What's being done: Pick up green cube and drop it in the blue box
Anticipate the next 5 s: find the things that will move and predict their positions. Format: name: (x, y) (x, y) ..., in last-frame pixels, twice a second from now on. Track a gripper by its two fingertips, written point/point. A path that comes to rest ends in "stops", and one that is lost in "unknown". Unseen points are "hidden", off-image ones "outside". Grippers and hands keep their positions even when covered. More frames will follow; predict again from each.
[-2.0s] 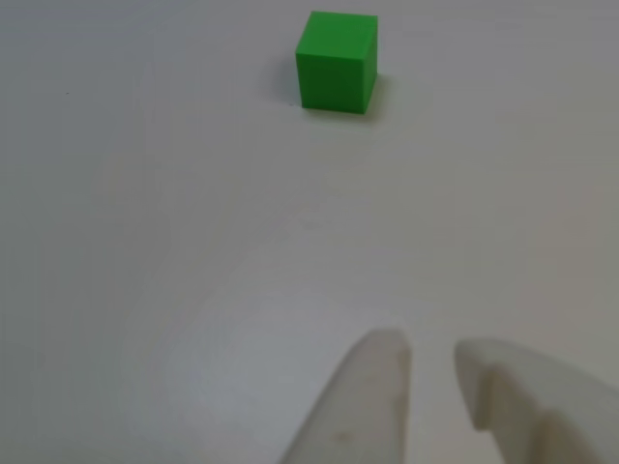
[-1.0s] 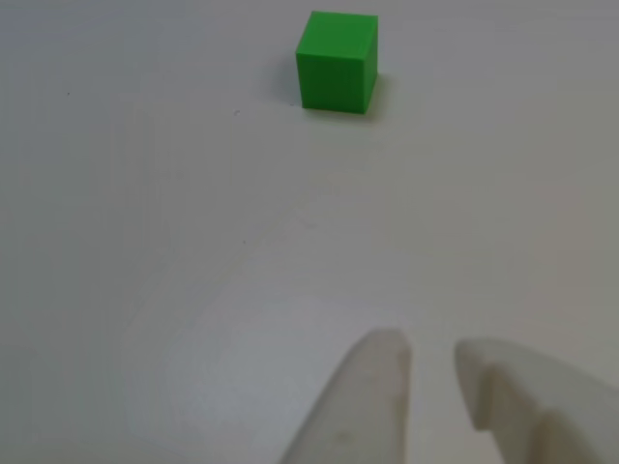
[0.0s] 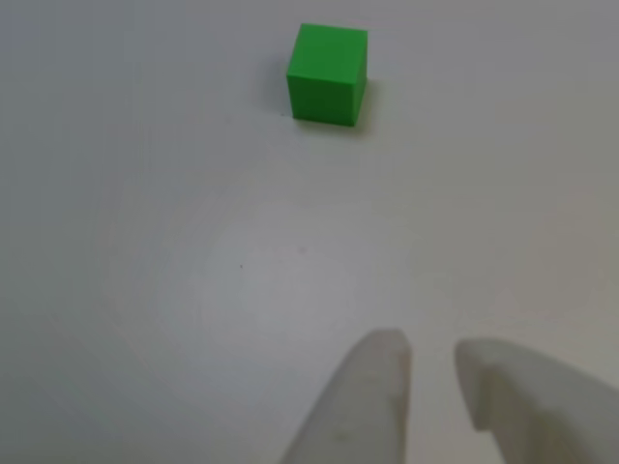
green cube: (328, 74) (376, 97) (423, 119) (471, 141) (467, 190) (496, 247) (534, 280) (564, 305) (552, 351) (533, 360) (554, 392)
white gripper: (391, 333)/(467, 344) (391, 333)/(518, 342) (391, 333)/(568, 340) (391, 333)/(617, 338) (391, 333)/(617, 343) (391, 333)/(617, 347) stops

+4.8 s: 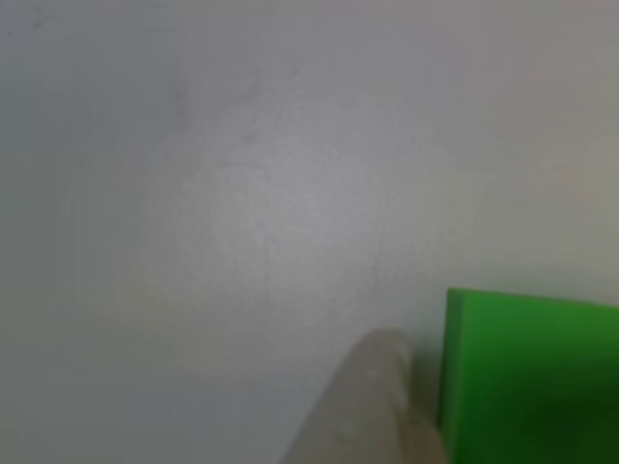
green cube: (552, 392) (556, 392) (556, 388) (557, 384) (557, 381) (520, 380) (516, 378) stops

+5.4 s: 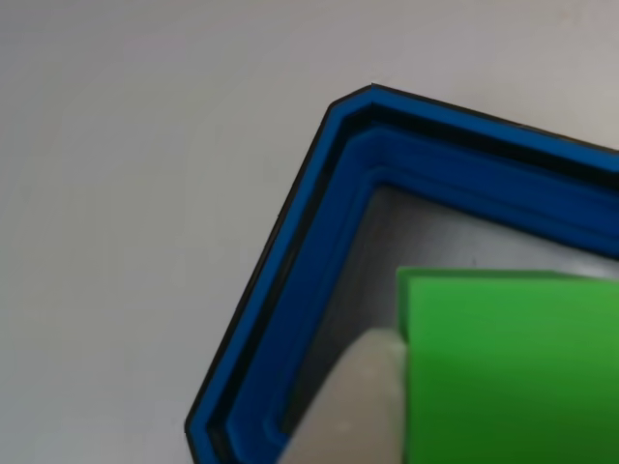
green cube: (516, 378) (516, 378) (516, 378) (517, 378) (510, 371) (454, 320) (399, 270) (364, 169) (380, 166) (415, 233) hidden

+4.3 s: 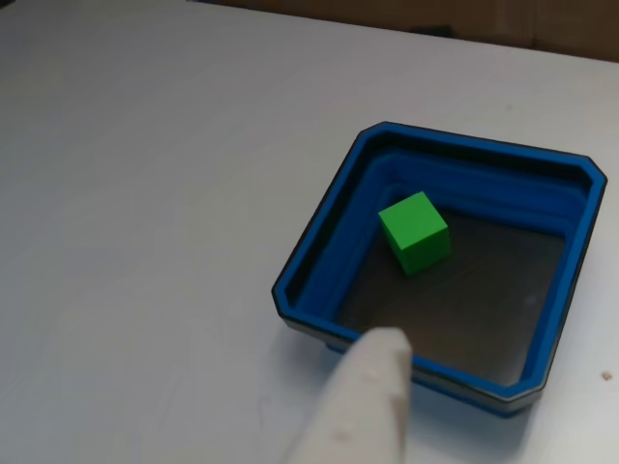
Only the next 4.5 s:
green cube: (415, 233) hidden hidden hidden (471, 21) (470, 87) (553, 111) (615, 116) hidden hidden
white gripper: (391, 333)/(617, 348) (391, 333)/(617, 348) (391, 333)/(617, 348) (391, 333)/(617, 348) (391, 333)/(617, 348) (391, 333)/(617, 346) (391, 333)/(534, 344) (391, 333)/(470, 343) stops

